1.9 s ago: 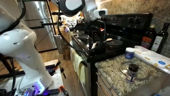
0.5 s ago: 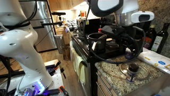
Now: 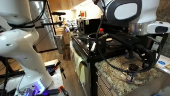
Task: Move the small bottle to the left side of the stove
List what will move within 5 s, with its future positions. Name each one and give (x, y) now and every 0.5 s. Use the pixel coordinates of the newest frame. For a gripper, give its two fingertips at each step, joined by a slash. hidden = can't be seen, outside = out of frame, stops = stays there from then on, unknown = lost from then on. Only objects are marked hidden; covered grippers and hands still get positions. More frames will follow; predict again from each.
small spice bottle with black cap: (132, 73) (132, 73) (132, 73) (132, 73) (132, 73) (132, 73) (132, 73) (132, 73) (131, 73) (131, 70) (132, 51)
gripper: (144, 68)/(131, 58) (144, 76)/(133, 64) (147, 78)/(135, 66) (141, 74)/(134, 66) (139, 74)/(134, 69) (143, 74)/(133, 65) (144, 75)/(130, 65) (140, 77)/(127, 66) (135, 77)/(127, 70) (134, 75)/(128, 70) (137, 54)/(130, 51)

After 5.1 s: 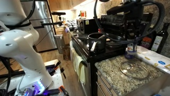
small spice bottle with black cap: (132, 46) (119, 34) (107, 21) (102, 20) (99, 21) (90, 23) (87, 30) hidden hidden hidden hidden
gripper: (136, 45)/(128, 43) (122, 24)/(115, 25) (109, 17)/(103, 19) (107, 17)/(101, 19) (102, 19)/(97, 20) (92, 21)/(88, 22) (89, 30)/(86, 30) (92, 34)/(89, 34) (93, 34)/(90, 34) (94, 35)/(91, 36) (95, 35)/(92, 36)

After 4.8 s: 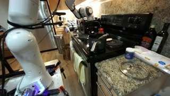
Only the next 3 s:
gripper: (95, 36)/(92, 36) (96, 35)/(91, 35) (96, 34)/(91, 35) (95, 31)/(89, 31) (91, 23)/(86, 24) (89, 16)/(86, 18) (88, 20)/(86, 20)

